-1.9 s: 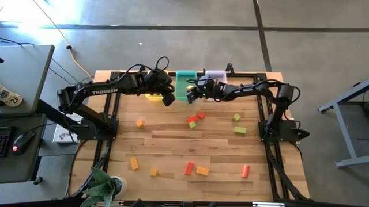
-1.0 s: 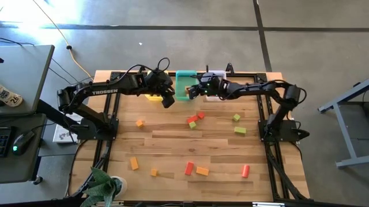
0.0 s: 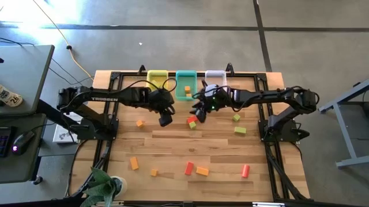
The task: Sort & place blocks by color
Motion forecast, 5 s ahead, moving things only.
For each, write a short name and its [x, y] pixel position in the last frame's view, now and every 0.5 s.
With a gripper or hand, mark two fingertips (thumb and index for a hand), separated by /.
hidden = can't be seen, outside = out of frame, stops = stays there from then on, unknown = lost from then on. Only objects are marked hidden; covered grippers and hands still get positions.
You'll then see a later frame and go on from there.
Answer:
small green cube: [193, 125] [193, 125] [193, 125] [193, 125] [193, 125] [193, 125] [187, 117] [187, 113] [187, 110] stops
robot's left gripper: [170, 107]/[172, 113] [171, 118]/[174, 124] [171, 122]/[174, 127] [171, 122]/[174, 127] [171, 120]/[174, 125] [171, 120]/[174, 125] [173, 119]/[174, 126] [179, 112]/[180, 118] [183, 109]/[184, 115] [185, 107]/[185, 113] [186, 109]/[186, 112]
robot's right gripper: [190, 112]/[192, 107] [191, 121]/[191, 114] [192, 127]/[191, 120] [193, 127]/[192, 120] [194, 128]/[192, 122] [193, 129]/[193, 125] [188, 120]/[188, 116] [187, 116]/[188, 112] stops

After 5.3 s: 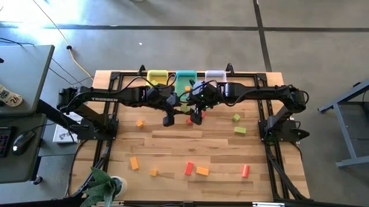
small green cube: [184, 108] hidden hidden hidden [163, 83] [163, 83] hidden hidden hidden [152, 94] [152, 94]
small red cube: [201, 115] [201, 115] [201, 115] [201, 115] [201, 115] [201, 115] [201, 115] [202, 115] [203, 111] [204, 107] hidden
robot's left gripper: [183, 107]/[183, 111] [172, 90]/[173, 93] [164, 84]/[165, 87] [159, 84]/[162, 86] [157, 85]/[160, 88] [159, 87]/[163, 91] [161, 82]/[165, 87] [163, 77]/[167, 82] stops
robot's right gripper: [185, 114]/[187, 106] [186, 105]/[190, 97] [190, 92]/[193, 85] [193, 91]/[197, 85] [197, 102]/[201, 96] [198, 109]/[203, 104] [199, 115]/[204, 110] [200, 117]/[204, 113] [202, 118]/[204, 115] [200, 102]/[202, 99] [211, 91]/[214, 88]

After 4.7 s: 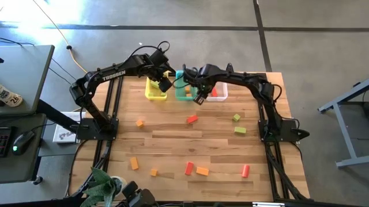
robot's left gripper: [163, 78]/[166, 82] [163, 77]/[166, 82] [163, 77]/[166, 82] [163, 78]/[167, 83] [164, 89]/[166, 95] [164, 98]/[165, 104] [166, 103]/[167, 110] stops
robot's right gripper: [205, 95]/[207, 92] [213, 90]/[215, 88] [215, 90]/[218, 87] [214, 88]/[219, 84] [210, 98]/[214, 93] [206, 121]/[210, 115] [205, 150]/[207, 143] [200, 171]/[201, 163] [201, 178]/[202, 170] [203, 176]/[205, 168] [204, 175]/[206, 169]

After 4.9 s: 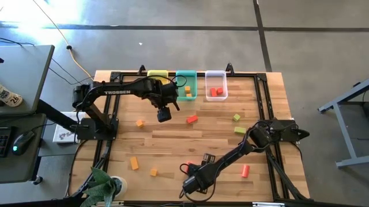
robot's left gripper: [165, 104]/[166, 111] [165, 104]/[166, 111] [168, 109]/[168, 116] [180, 108]/[179, 115] [187, 103]/[186, 110] [189, 100]/[187, 107] [191, 101]/[189, 108] [193, 99]/[191, 105] [192, 98]/[191, 101] [187, 89]/[186, 92] [184, 84]/[184, 87]
robot's right gripper: [204, 175]/[206, 168] [205, 172]/[206, 168] [200, 154]/[201, 149] [197, 128]/[198, 124] [198, 115]/[199, 111] [197, 108]/[198, 104] [195, 104]/[196, 100] [194, 103]/[194, 99] [193, 104]/[195, 97] [197, 97]/[199, 89] [200, 89]/[203, 81]

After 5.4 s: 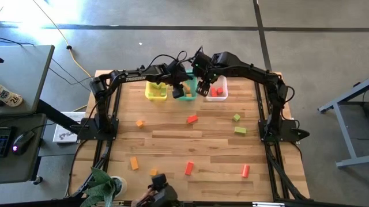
long red block: [193, 119] [193, 119] [193, 119] [193, 119] [193, 119] [193, 117] [195, 114] [196, 111] [208, 94] [214, 86] [214, 85]
human hand: [155, 195]/[150, 189] [146, 199]/[144, 190] outside outside outside outside outside outside outside outside outside
robot's left gripper: [182, 81]/[183, 86] [178, 75]/[179, 81] [172, 62]/[175, 68] [162, 65]/[166, 71] [161, 68]/[164, 74] [162, 66]/[165, 72] [161, 67]/[165, 72] [161, 67]/[166, 72] [159, 72]/[164, 76] [154, 85]/[159, 89] [150, 97]/[155, 100]
robot's right gripper: [201, 87]/[205, 80] [199, 92]/[201, 86] [199, 107]/[199, 100] [195, 116]/[194, 109] [194, 121]/[192, 115] [196, 122]/[195, 115] [195, 120]/[194, 117] [198, 114]/[198, 113] [208, 90]/[209, 89] [219, 83]/[220, 82] [219, 86]/[220, 84]

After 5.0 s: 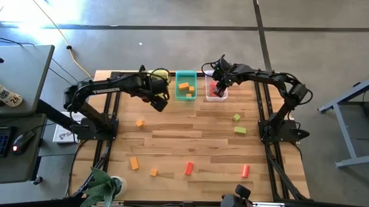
small orange cube: [140, 123] [140, 123] [140, 123] [140, 123] [138, 124] [137, 125] hidden hidden hidden [176, 96] [179, 87]
robot's left gripper: [150, 97]/[155, 100] [141, 109]/[146, 113] [138, 117]/[143, 121] [137, 119]/[141, 123] [138, 120]/[143, 124] [135, 121]/[140, 126] [133, 123]/[136, 128] [135, 124]/[136, 126] [158, 113]/[159, 115] [175, 94]/[177, 96] [180, 83]/[181, 86]
robot's right gripper: [219, 86]/[220, 84] [218, 87]/[221, 83] [219, 88]/[221, 84] [219, 88]/[221, 84] [219, 88]/[221, 84] [219, 88]/[221, 84] [219, 88]/[221, 84] [220, 86]/[223, 82] [215, 83]/[219, 80] [211, 88]/[215, 85] [209, 85]/[214, 82]

